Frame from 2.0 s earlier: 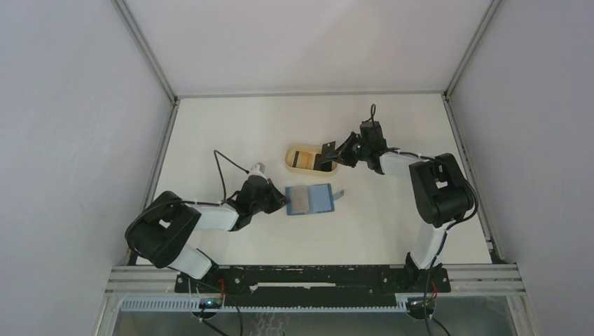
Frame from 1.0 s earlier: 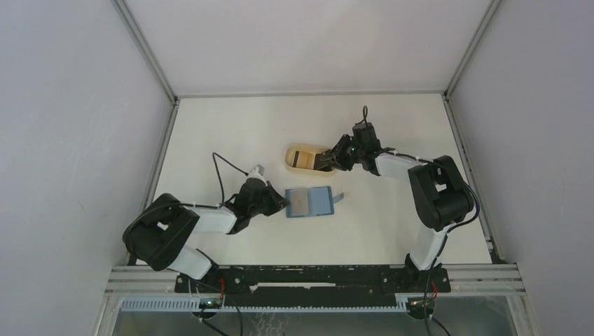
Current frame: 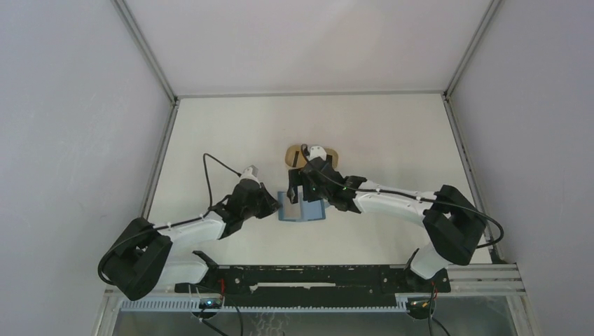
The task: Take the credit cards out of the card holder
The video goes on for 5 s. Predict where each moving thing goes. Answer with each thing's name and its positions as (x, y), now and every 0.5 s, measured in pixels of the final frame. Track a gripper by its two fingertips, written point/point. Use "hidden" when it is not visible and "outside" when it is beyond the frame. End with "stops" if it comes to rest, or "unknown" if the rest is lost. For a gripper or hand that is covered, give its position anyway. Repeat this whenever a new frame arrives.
robot's right gripper: (290, 193)/(312, 188) (288, 201)/(310, 196) (286, 205)/(307, 200) (278, 203)/(300, 197) (277, 204)/(299, 196) (280, 206)/(302, 197) (292, 201)/(314, 193) (287, 200)/(309, 192) (292, 198)/(308, 197) (279, 198)/(298, 190) (286, 210)/(303, 202)

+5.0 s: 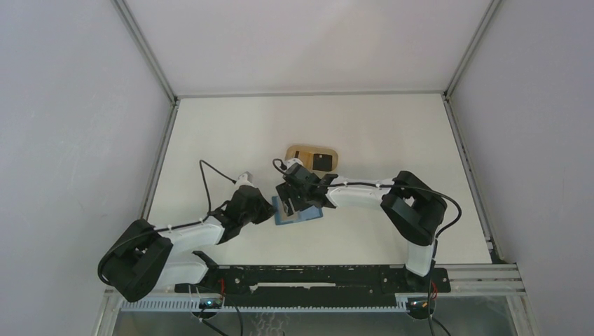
robot's right gripper: (286, 210)/(303, 202) (283, 211)/(300, 201) (290, 208)/(308, 197) (311, 195)/(332, 184) (293, 186)/(313, 175) (290, 206)/(306, 201) (280, 211)/(299, 201) (288, 211)/(307, 200) (302, 201)/(321, 189) (312, 202)/(332, 190) (326, 193)/(348, 181)

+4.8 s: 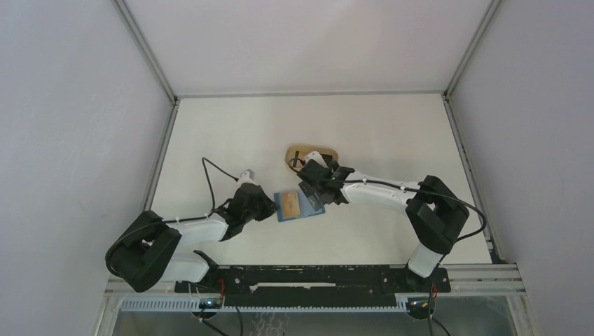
gold card: (290, 204) (290, 204) (292, 204) (292, 203) (292, 203) (291, 203) (290, 203) (291, 202) (294, 202) (304, 200) (319, 188)
robot's right gripper: (322, 200)/(342, 187) (303, 176)/(324, 167) (285, 204)/(300, 203) (297, 207)/(313, 208) (291, 204)/(305, 204) (287, 203)/(301, 204) (286, 204)/(296, 207) (284, 205)/(293, 209) (287, 205)/(294, 209) (300, 202)/(303, 204) (320, 197)/(320, 197)

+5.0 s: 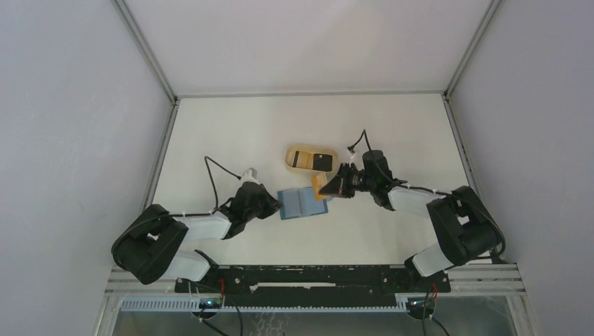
gold card: (320, 187) (310, 164) (305, 157) (302, 157) stops
robot's right gripper: (319, 192)/(319, 192) (309, 165)/(309, 165) (302, 158)/(302, 158) (298, 161)/(298, 161) (298, 159)/(298, 159) (294, 156)/(304, 164) (295, 143)/(314, 149) (273, 201)/(295, 194) (278, 208)/(297, 201) (278, 211)/(294, 205) (281, 210)/(294, 205)

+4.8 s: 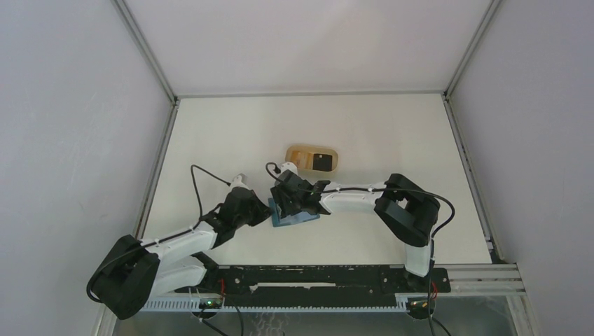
second black card: hidden (283, 211) (283, 212) (284, 211) (284, 211) (286, 204) (287, 202) (286, 201) (287, 201) (291, 200) (297, 199)
robot's right gripper: (279, 211)/(293, 205) (291, 201)/(304, 197) (301, 200)/(318, 194) (315, 201)/(333, 195) (285, 196)/(298, 192) (283, 211)/(295, 211) (282, 206)/(294, 206) (279, 201)/(288, 202) (277, 201)/(285, 202) (286, 198)/(293, 201) (299, 199)/(301, 200)

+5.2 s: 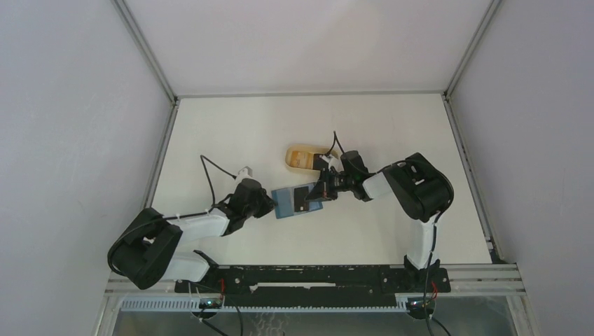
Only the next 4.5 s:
blue card holder: (297, 200) (298, 201) (296, 205) (294, 206) (293, 207) (291, 196) (291, 169) (292, 145) (294, 143) (294, 140)
second black card: (301, 199) (319, 177) (323, 150) (326, 156) (325, 159) stops
robot's left gripper: (275, 204)/(275, 204) (276, 203)/(276, 203) (273, 206)/(273, 206) (272, 207)/(272, 207) (271, 206)/(271, 206) (271, 198)/(271, 198) (282, 161)/(282, 161) (276, 131)/(276, 131) (283, 132)/(283, 132) (281, 128)/(281, 128)
robot's right gripper: (306, 198)/(306, 198) (326, 177)/(326, 177) (327, 146)/(327, 146) (330, 156)/(330, 156) (328, 160)/(328, 160) (324, 153)/(336, 157) (310, 154)/(327, 150) (306, 140)/(308, 136) (304, 141)/(302, 138) (298, 145)/(297, 143)

